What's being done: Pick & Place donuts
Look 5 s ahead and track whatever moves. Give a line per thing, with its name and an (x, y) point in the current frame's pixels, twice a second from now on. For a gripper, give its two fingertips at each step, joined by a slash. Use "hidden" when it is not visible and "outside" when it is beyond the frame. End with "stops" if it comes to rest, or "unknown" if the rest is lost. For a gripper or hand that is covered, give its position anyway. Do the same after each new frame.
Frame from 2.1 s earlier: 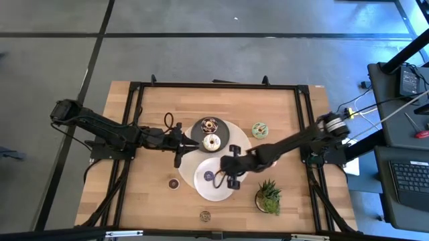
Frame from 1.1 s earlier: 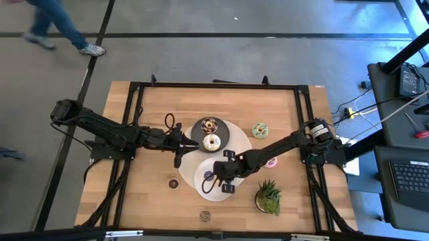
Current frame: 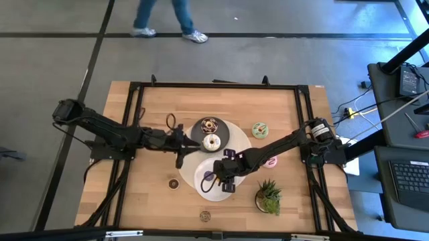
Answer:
green frosted donut: (260, 130) (260, 130) (260, 130) (260, 130) (260, 130) (260, 129) (256, 127) (231, 126) (223, 133) stops
robot's right gripper: (220, 177)/(221, 170) (234, 169)/(235, 162) (254, 142)/(258, 136) (263, 127)/(268, 124) (262, 131)/(268, 129) (264, 132)/(266, 130) (260, 127)/(261, 127) (237, 126)/(237, 126) (228, 133)/(228, 133) stops

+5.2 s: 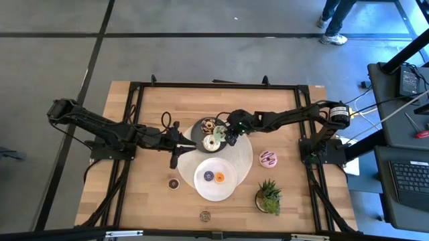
pink frosted donut: (268, 159) (268, 159) (268, 159) (268, 159) (268, 159) (262, 154) (237, 141) (209, 126) (201, 134) stops
robot's left gripper: (197, 145)/(197, 148) (197, 145)/(197, 148) (197, 145)/(197, 148) (197, 145)/(197, 148) (197, 145)/(197, 148) (197, 145)/(197, 148) (196, 144)/(196, 148) (181, 144)/(181, 148) stops
robot's right gripper: (224, 132)/(227, 128) (228, 136)/(231, 131) (252, 160)/(255, 154) (269, 158)/(274, 154) (271, 158)/(276, 154) (267, 154)/(267, 154) (241, 134)/(241, 134) (214, 125)/(214, 125) (205, 131)/(205, 131) stops

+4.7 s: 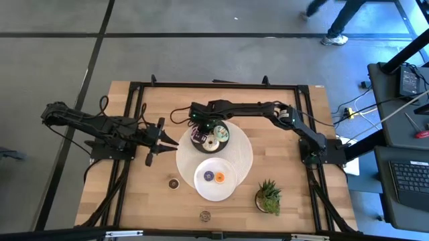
robot's left gripper: (179, 145)/(178, 149) (179, 145)/(178, 149) (179, 145)/(178, 149) (179, 145)/(178, 149) (179, 148)/(178, 152) (178, 151)/(176, 155) (179, 147)/(178, 150) (180, 147)/(178, 151) (182, 151)/(178, 159) (183, 170)/(181, 177) (179, 179)/(177, 184)
robot's right gripper: (202, 132)/(202, 132) (202, 133)/(202, 132) (201, 134)/(203, 130) (201, 129)/(203, 124) (215, 152)/(216, 145) (236, 162)/(236, 155) stops

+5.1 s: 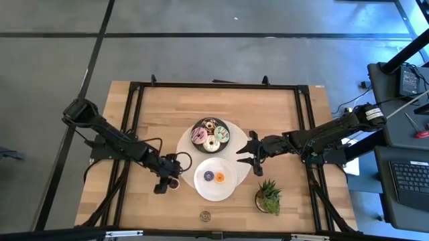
small dark chocolate donut: (174, 183) (181, 183) (188, 182) (194, 181) hidden hidden hidden hidden hidden hidden (212, 187)
robot's left gripper: (178, 180)/(177, 185) (174, 179)/(173, 183) (177, 183)/(177, 183) (199, 178)/(199, 178) (215, 180)/(214, 180) (214, 184)/(214, 184) (214, 185)/(214, 185) (214, 184)/(214, 185) (214, 185)/(214, 186) (214, 183)/(213, 187) (214, 180)/(213, 186)

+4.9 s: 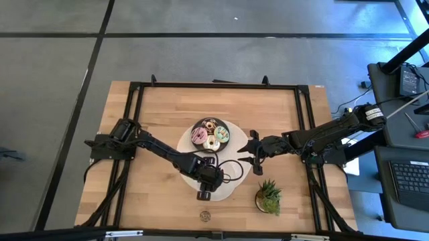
robot's left gripper: (214, 180)/(213, 186) (215, 179)/(214, 185) (212, 203)/(210, 210) (212, 212)/(209, 219) (208, 210)/(206, 217) (207, 210)/(206, 217) (206, 213)/(205, 216) (211, 195)/(211, 196) (217, 175)/(217, 175) (214, 181)/(214, 181) (215, 178)/(215, 179)

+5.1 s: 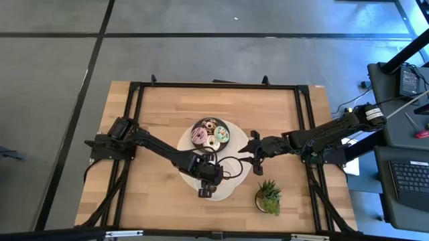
robot's left gripper: (214, 179)/(214, 180) (214, 179)/(214, 180) (214, 177)/(214, 182) (214, 177)/(213, 182) (213, 175)/(213, 180) (208, 184)/(207, 189) (206, 185)/(203, 190) (183, 171)/(180, 176) (175, 158)/(172, 163) (174, 141)/(172, 146) (171, 134)/(170, 139)
robot's right gripper: (239, 159)/(238, 153) (239, 159)/(238, 153) (239, 159)/(238, 153) (239, 159)/(238, 153) (239, 159)/(238, 153) (239, 159)/(239, 153) (237, 159)/(237, 153) (247, 152)/(247, 146) (258, 138)/(259, 132) (264, 133)/(265, 128) (268, 131)/(269, 126)

